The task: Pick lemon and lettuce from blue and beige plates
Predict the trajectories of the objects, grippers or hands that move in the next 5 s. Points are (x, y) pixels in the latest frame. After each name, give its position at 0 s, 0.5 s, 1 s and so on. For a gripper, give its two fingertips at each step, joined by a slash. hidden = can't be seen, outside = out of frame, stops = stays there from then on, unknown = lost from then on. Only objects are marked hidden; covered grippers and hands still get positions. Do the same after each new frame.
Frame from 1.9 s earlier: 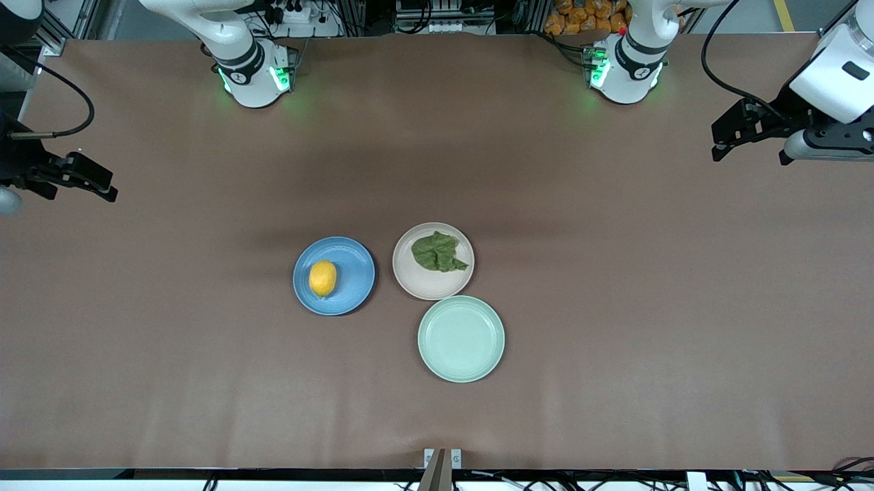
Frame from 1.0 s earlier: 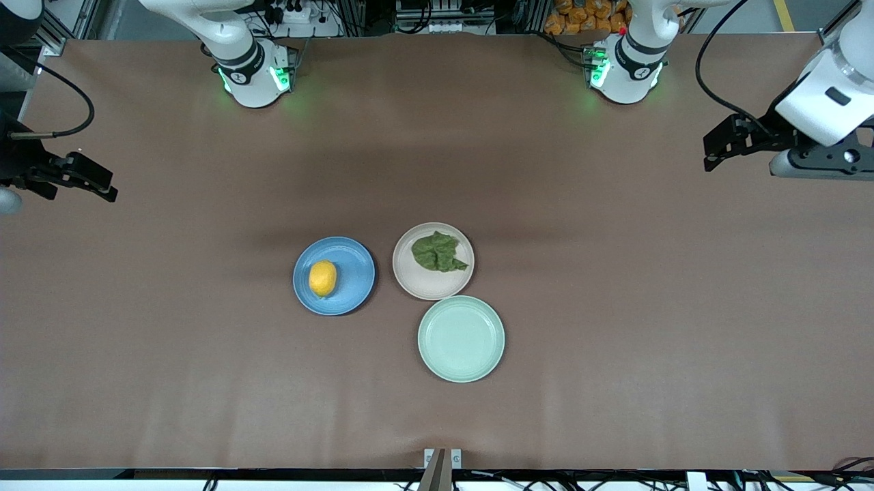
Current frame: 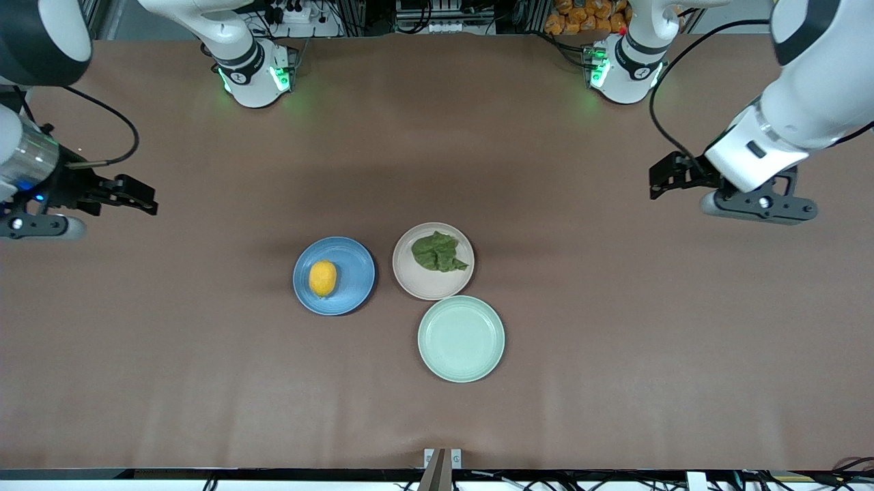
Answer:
robot's left gripper: (654, 196)/(707, 202) (623, 208)/(674, 213) (576, 224)/(623, 224) (530, 234)/(574, 230) (491, 243)/(532, 236) (461, 248)/(500, 240) (435, 256)/(472, 248) (425, 256)/(461, 252) (412, 253)/(448, 252) stops
robot's right gripper: (102, 210)/(154, 209) (124, 212)/(176, 208) (156, 226)/(207, 220) (192, 240)/(240, 233) (237, 253)/(283, 251) (270, 265)/(312, 264) (283, 265)/(322, 265) (299, 269)/(336, 270) (304, 270)/(340, 271) (309, 274)/(343, 275) (312, 275)/(346, 276)

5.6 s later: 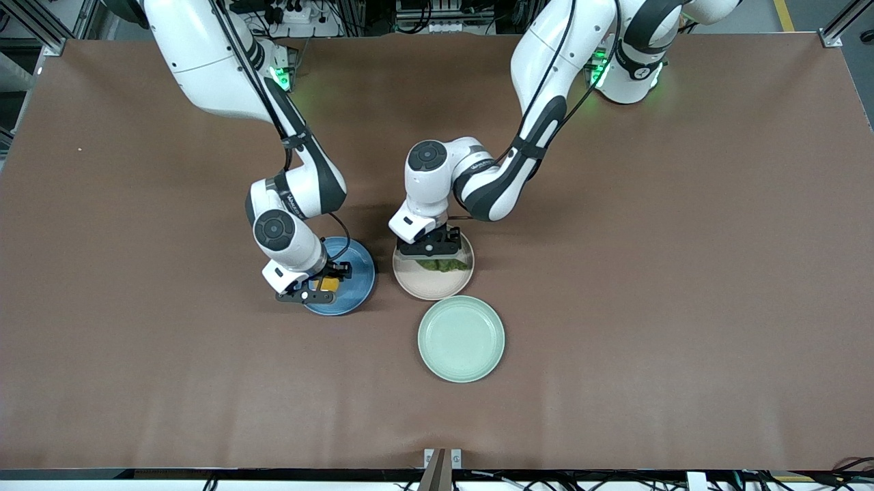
yellow lemon: (326, 281) (320, 284) (292, 291) (252, 299) (218, 300) (198, 289) (201, 277) (201, 273) (207, 274) stops
green lettuce leaf: (438, 252) (437, 254) (437, 255) (444, 254) (452, 252) hidden hidden hidden hidden (599, 296) (596, 300)
robot's left gripper: (410, 256)/(445, 255) (420, 259)/(436, 257) (427, 259)/(429, 258) (435, 254)/(437, 254) (453, 255)/(454, 254) (479, 254)/(481, 254) (532, 262)/(533, 261) (583, 269)/(585, 269) (634, 282)/(636, 282) (635, 284)/(639, 284) (625, 281)/(660, 284)
robot's right gripper: (318, 277)/(342, 277) (311, 274)/(334, 275) (284, 283)/(308, 283) (246, 290)/(271, 288) (209, 297)/(233, 292) (194, 287)/(217, 282) (196, 274)/(218, 270) (196, 272)/(217, 268) (203, 273)/(225, 269) (204, 275)/(228, 270) (196, 274)/(229, 267)

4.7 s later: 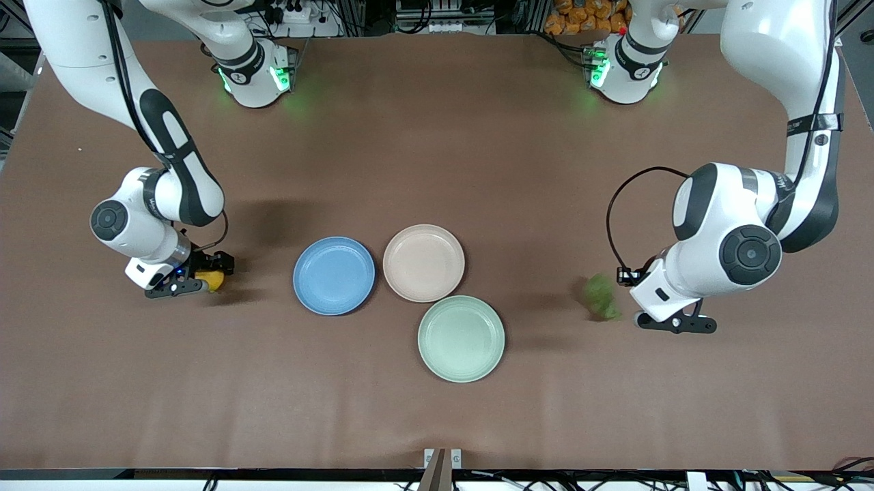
robot's left gripper: (627, 283)/(646, 284) (629, 278)/(673, 281) (642, 260)/(686, 262) (663, 222)/(708, 221) (683, 215)/(731, 214) (674, 216)/(725, 215) (681, 195)/(737, 197) (693, 162)/(754, 170) (708, 145)/(772, 153) (716, 135)/(781, 142) (714, 136)/(778, 142)
robot's right gripper: (199, 276)/(230, 270) (183, 277)/(218, 270) (159, 283)/(199, 272) (126, 268)/(170, 255) (80, 228)/(130, 220) (61, 211)/(115, 207) (51, 199)/(107, 195) (50, 203)/(107, 198) stops

